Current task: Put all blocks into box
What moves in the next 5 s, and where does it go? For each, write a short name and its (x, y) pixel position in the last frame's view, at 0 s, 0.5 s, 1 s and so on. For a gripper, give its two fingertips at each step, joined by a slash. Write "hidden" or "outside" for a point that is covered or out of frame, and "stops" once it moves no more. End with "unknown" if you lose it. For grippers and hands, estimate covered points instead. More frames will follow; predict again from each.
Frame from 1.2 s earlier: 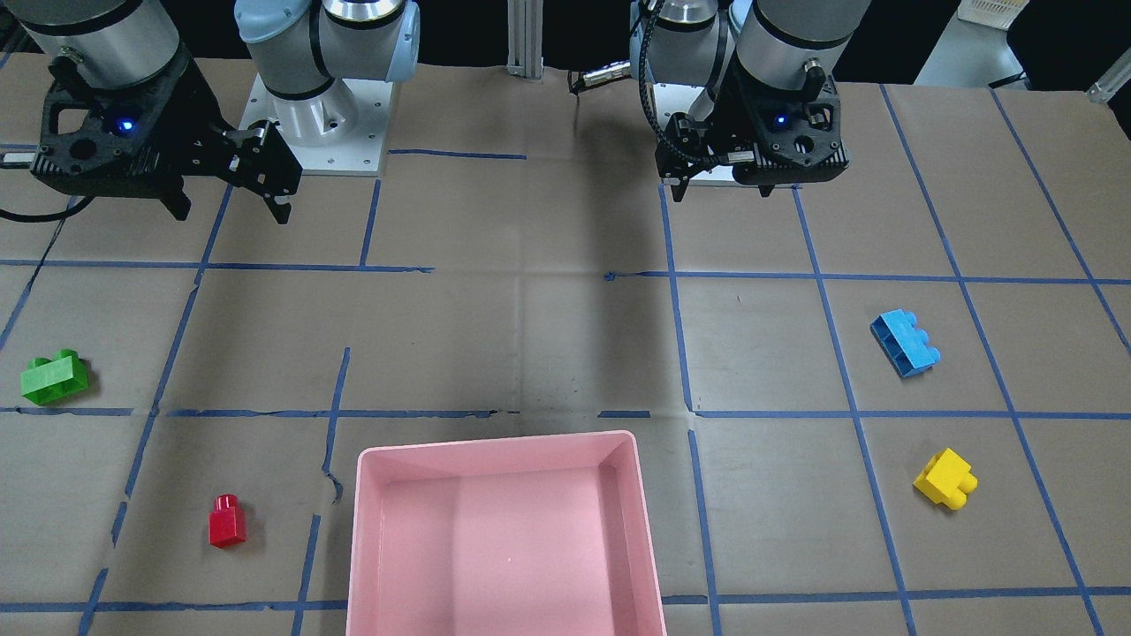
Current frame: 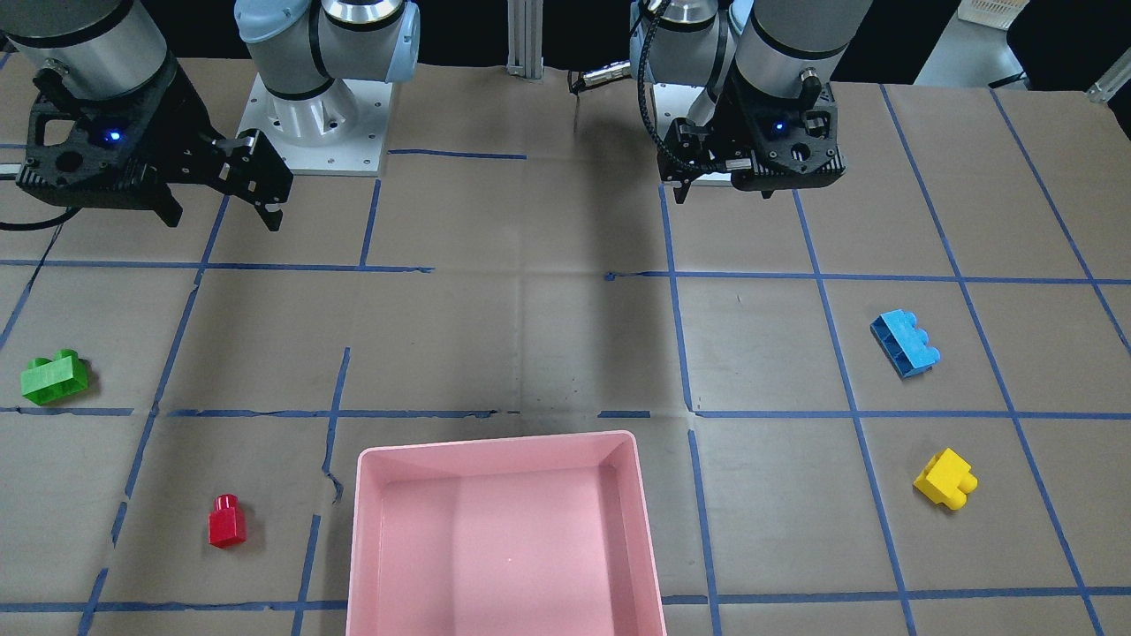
robot's left gripper: (759, 193)/(681, 198) (762, 194)/(684, 199) (846, 202)/(772, 220) (963, 205)/(903, 234) (980, 297)/(927, 327) (971, 342)/(925, 368) (948, 354)/(902, 375) (932, 350)/(886, 368) (928, 343)/(883, 362) (924, 341)/(879, 359) (920, 347)/(890, 358)
robot's right gripper: (275, 227)/(183, 223) (192, 233)/(96, 232) (44, 219)/outside outside outside (46, 313)/outside (78, 335)/(11, 354) (81, 348)/(14, 366) (89, 356)/(23, 375) (88, 358)/(26, 376) (76, 362)/(27, 377)

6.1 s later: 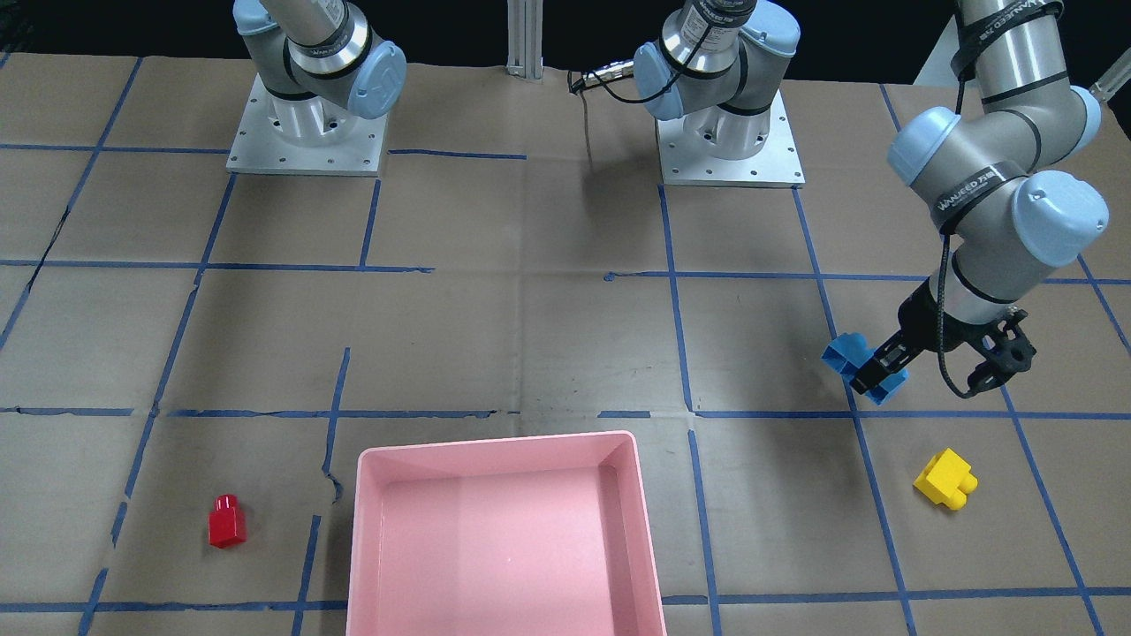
blue block: (864, 366) (755, 425) (646, 484) (594, 510) (547, 533) (539, 537) stops
green block: hidden hidden (19, 375) (20, 375) (21, 375) (96, 413) (178, 454) hidden hidden (461, 495) (461, 495)
robot's left gripper: (877, 368)/(852, 389) (786, 417)/(765, 447) (673, 473)/(651, 512) (574, 509)/(547, 552) (617, 512)/(572, 569) (817, 482)/(762, 518) (952, 465)/(882, 466) (986, 474)/(914, 463) (990, 474)/(917, 459) (987, 481)/(920, 455) (978, 479)/(915, 452)
robot's right gripper: outside (38, 361)/outside (53, 359)/outside (55, 359)/outside (55, 359)/outside (124, 393)/(63, 386) (315, 473)/(253, 463) (465, 526)/(409, 513) (502, 534)/(433, 518) (483, 519)/(404, 500) (346, 481)/(257, 464)

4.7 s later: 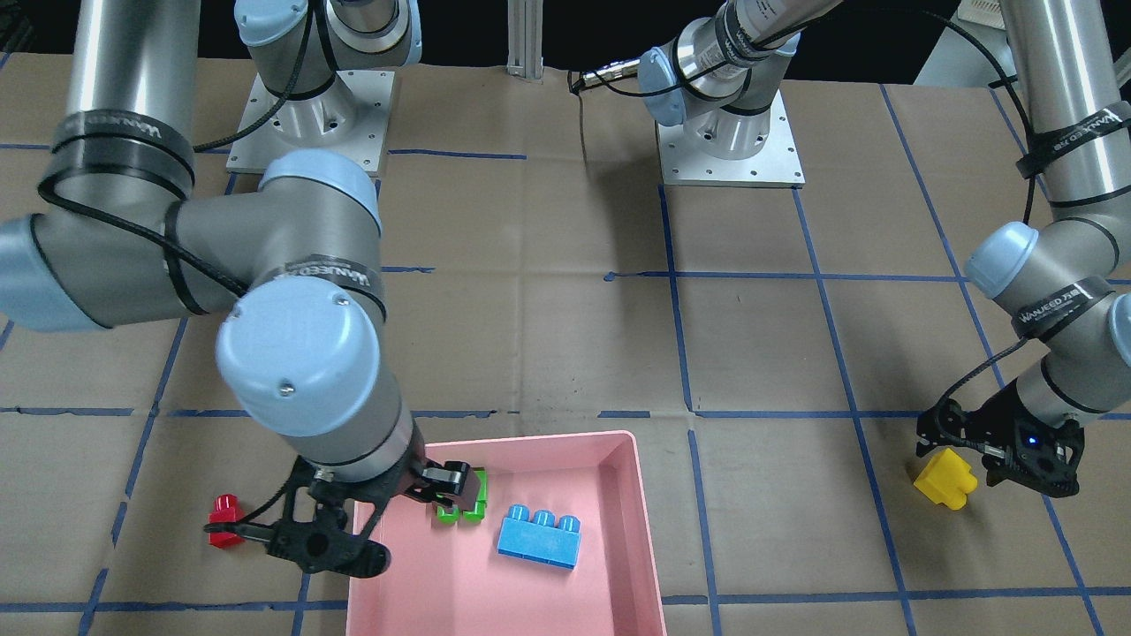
yellow block: (945, 479) (944, 480) (943, 481) (942, 482) (940, 487) (937, 493) (828, 522) (688, 558) (548, 593) (509, 604) (481, 611)
red block: (226, 521) (226, 521) (226, 521) (226, 521) (226, 521) (226, 521) (226, 521) (226, 521) (226, 521) (212, 531) (190, 540)
robot's left gripper: (984, 479)/(919, 453) (975, 478)/(912, 451) (981, 483)/(918, 453) (980, 496)/(917, 464) (961, 498)/(915, 473) (960, 500)/(917, 480) (885, 523)/(839, 512) (741, 558)/(693, 561) (574, 580)/(524, 592) (568, 550)/(494, 566) (687, 555)/(612, 561)
robot's right gripper: (444, 503)/(362, 483) (272, 470)/(180, 459) (172, 455)/(79, 464) (212, 461)/(131, 481) (249, 474)/(176, 497) (257, 491)/(186, 515) (258, 503)/(193, 524) (258, 509)/(202, 527) (251, 510)/(209, 523) (243, 513)/(214, 522) (204, 531)/(173, 539)

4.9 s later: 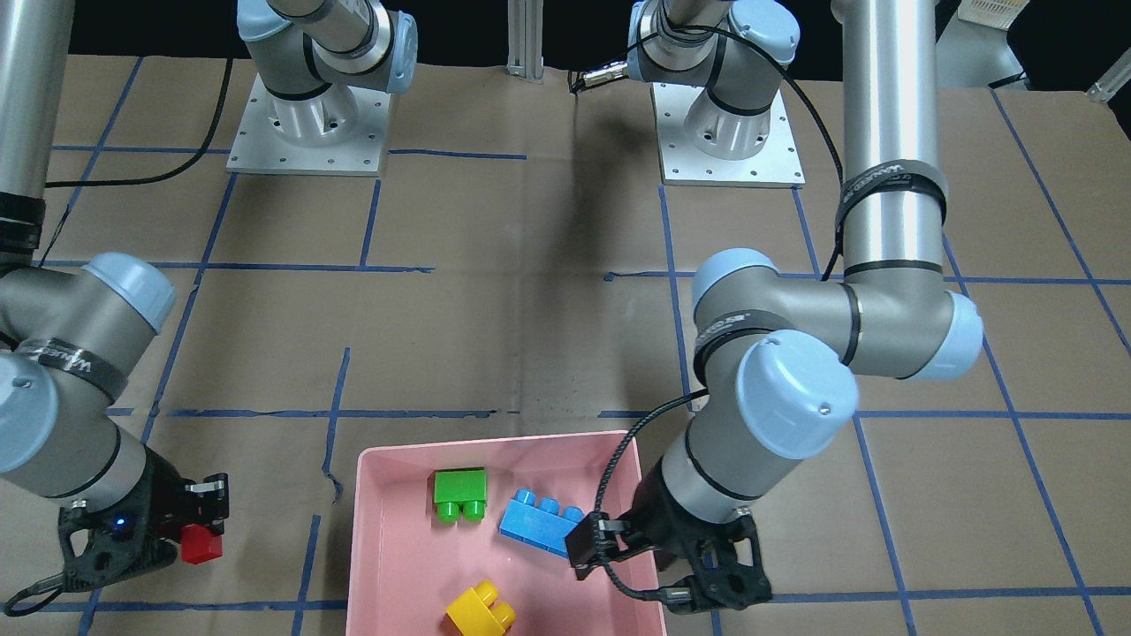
red block: (201, 539) (153, 544) (239, 551) (411, 559) (438, 551) (443, 541) (446, 541) (446, 556) (447, 570) stops
robot's left gripper: (649, 560)/(574, 569) (767, 469)/(687, 469) (770, 304)/(691, 302) (799, 261)/(719, 262) (800, 266)/(718, 261) stops
robot's right gripper: (220, 526)/(190, 535) (149, 534)/(113, 538) (277, 531)/(244, 525) (444, 549)/(415, 540) (480, 548)/(421, 528) (474, 535)/(398, 511) (458, 516)/(381, 510) (449, 545)/(367, 558) (437, 537)/(354, 538) (350, 468)/(261, 462) (275, 336)/(176, 334)

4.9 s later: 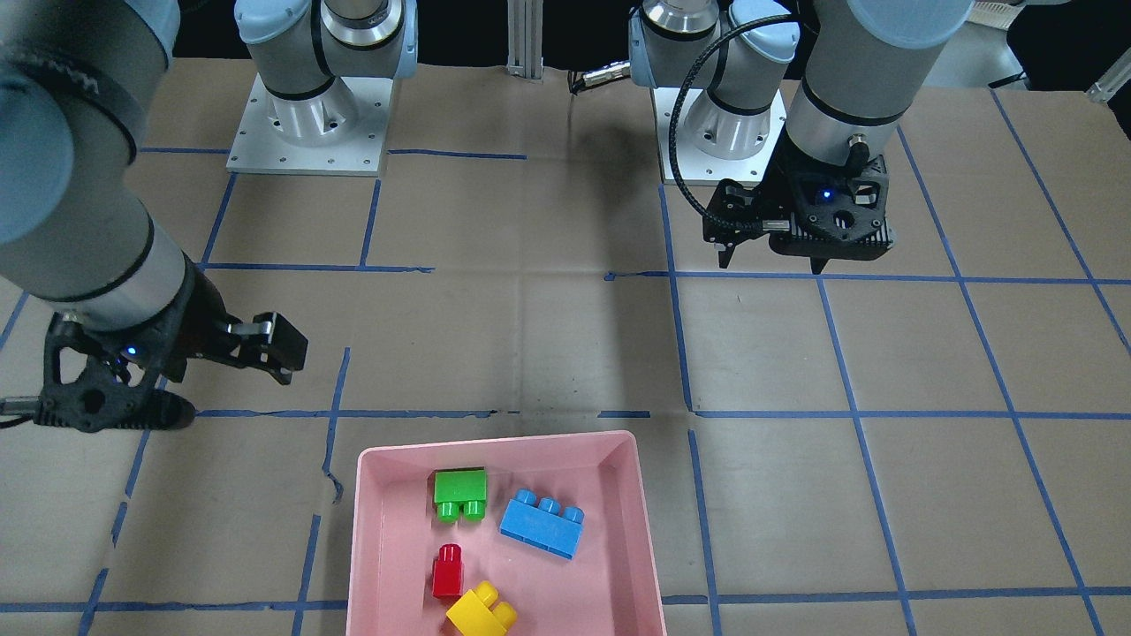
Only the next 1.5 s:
robot's right gripper: (288, 375)/(191, 372) (279, 233)/(182, 232) (292, 237)/(200, 237) (292, 241)/(200, 240)

